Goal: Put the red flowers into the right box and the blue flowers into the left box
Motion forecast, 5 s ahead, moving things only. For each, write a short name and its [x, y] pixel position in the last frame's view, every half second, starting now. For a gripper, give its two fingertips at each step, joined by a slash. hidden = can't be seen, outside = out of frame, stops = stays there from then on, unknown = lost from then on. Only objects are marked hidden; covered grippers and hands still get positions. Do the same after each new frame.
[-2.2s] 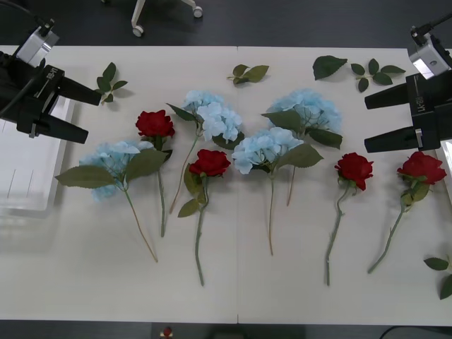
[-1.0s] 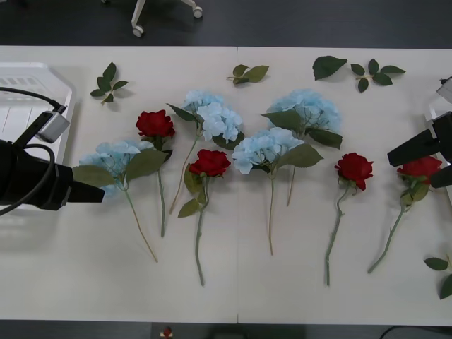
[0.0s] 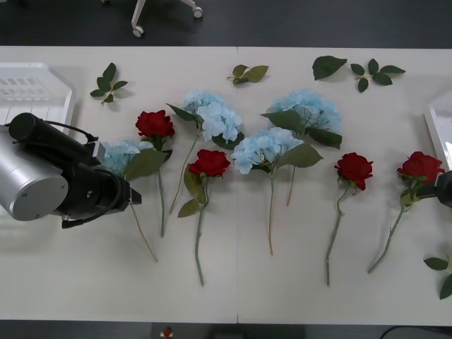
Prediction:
blue hydrangea: [118, 180] [118, 180] [118, 180] [121, 179] [127, 176] [85, 129] [42, 83] [9, 51] [9, 75] [10, 100] [9, 111]
robot's left gripper: [138, 200]/[99, 208] [144, 213]/[105, 221] [152, 210]/[115, 216] [142, 213]/[128, 216] [136, 208]/[136, 208] [104, 183]/[104, 183] [30, 130]/[30, 130] outside outside outside outside
robot's right gripper: [421, 194]/outside [402, 194]/[441, 211] [386, 197]/[423, 213] [397, 201]/[414, 207] [397, 201]/[398, 201] [435, 162]/[435, 162] outside outside outside [451, 141]/outside [392, 116]/[434, 121]

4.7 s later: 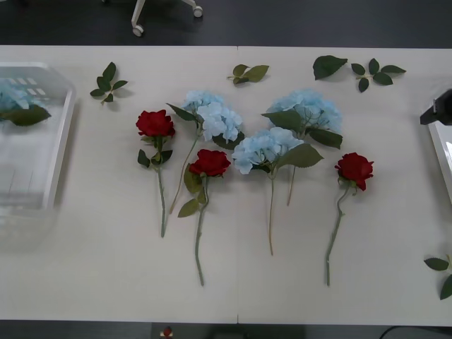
red rose: [157, 157] [157, 157] [157, 157] [157, 157] [157, 157] [157, 157] [157, 157] [157, 157] [157, 157] [157, 155] [158, 139]
robot's left gripper: outside outside outside [44, 135]/[2, 131] [107, 158]/[66, 159] [164, 161]/[126, 158] [180, 167]/[144, 165] [180, 171]/[144, 170] [179, 173]/[143, 173] [170, 173]/[156, 173] [157, 156]/[157, 156]
robot's right gripper: [425, 121]/outside [370, 126]/[413, 134] [326, 172]/[368, 182] [319, 189]/[359, 200] [325, 200]/[363, 212] [320, 199]/[356, 211] [331, 202]/[344, 206] [340, 204]/[340, 204] [433, 146]/[434, 146] outside outside

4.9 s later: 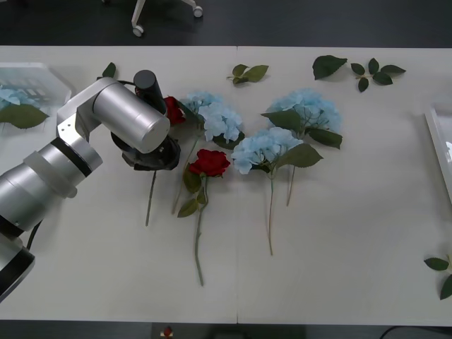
red rose: [160, 146] [150, 113] [176, 96] [206, 73] [224, 65] [233, 62] stops
robot's left gripper: [161, 163]/[160, 163] [148, 134]/[148, 134] [174, 126]/[174, 126] [206, 100]/[206, 100] [233, 87]/[232, 88] [237, 90]/[237, 90] stops
robot's right gripper: outside outside outside outside [406, 94]/[423, 86] [362, 134]/[370, 121] [318, 138]/[324, 130] [254, 133]/[266, 127] [222, 125]/[234, 118] [208, 124]/[216, 122] [211, 122]/[211, 122]

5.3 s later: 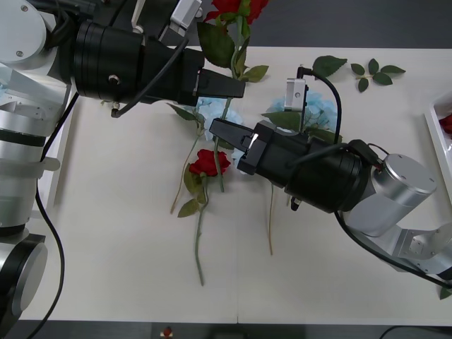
red rose: [233, 61] [236, 62] [294, 64] [362, 64] hidden hidden hidden hidden hidden hidden hidden
blue hydrangea: [206, 132] [206, 132] [206, 132] [206, 132] [206, 132] [206, 132] [206, 132] [206, 132] [206, 132] [206, 132] [203, 123]
robot's left gripper: [242, 89]/[233, 91] [246, 88]/[230, 91] [247, 77]/[230, 82] [210, 105]/[185, 100] [187, 122]/[152, 118] [179, 142]/[142, 134] [187, 145]/[151, 139] [192, 157]/[157, 148] [199, 159]/[165, 150] [204, 163]/[171, 153] [188, 159]/[184, 158]
robot's right gripper: [211, 122]/[211, 122] [215, 123]/[215, 123] [289, 126]/[289, 126] [387, 121]/[388, 121] outside outside outside outside outside outside [431, 103]/outside

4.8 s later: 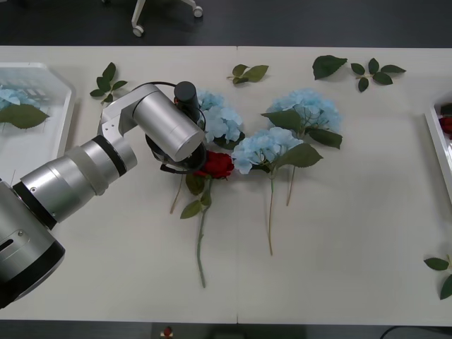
blue hydrangea: [206, 132] [200, 109] [177, 84] [84, 55] [19, 45] [5, 75] [11, 107] [19, 118] stops
blue hydrangea: [303, 129] [303, 129] [303, 129] [303, 129] [303, 129] [303, 129] [303, 129] [306, 131] [332, 100] [360, 65] [330, 50]
robot's left gripper: [194, 161]/[178, 156] [188, 153]/[188, 153] [165, 112]/[164, 112] [64, 89]/[64, 89] outside outside outside outside outside outside [11, 104]/[21, 89]
robot's right gripper: [444, 111]/outside [395, 106]/[429, 117] [324, 119]/[356, 127] [302, 140]/[331, 146] [292, 139]/[320, 146] [292, 140]/[319, 147] [291, 145]/[309, 149] [300, 147]/[301, 147] [328, 130]/[328, 130] [357, 97]/[357, 97] [329, 62]/[329, 62]

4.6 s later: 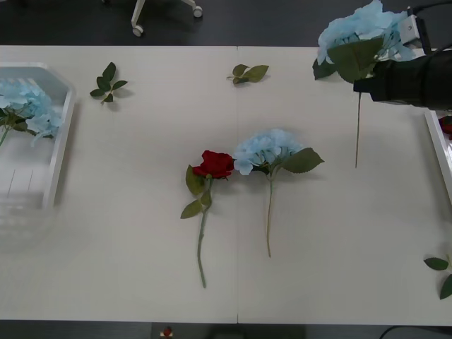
blue hydrangea: [365, 59] [322, 47] [278, 36] [235, 25] [230, 26] [230, 27] [230, 26] [230, 26] [230, 26] [153, 18] [79, 10]
robot's left gripper: outside [22, 96]/[36, 82] [87, 118]/[113, 106] [154, 102]/[170, 90] [194, 92]/[204, 81] [232, 92]/[234, 80] [242, 93]/[242, 91] [242, 92]/[242, 92] [241, 93]/[242, 92] [167, 67]/[167, 67] [27, 69]/[27, 69]
robot's right gripper: [355, 87]/[355, 87] [312, 55]/[312, 55] [268, 25]/[268, 25] [235, 3]/[235, 3] [226, 10]/[226, 10] [226, 10]/[226, 10] [227, 9]/[227, 9] [227, 8]/[228, 8] [236, 4]/[249, 10] [261, 19]/[271, 20] [295, 67]/[312, 80]

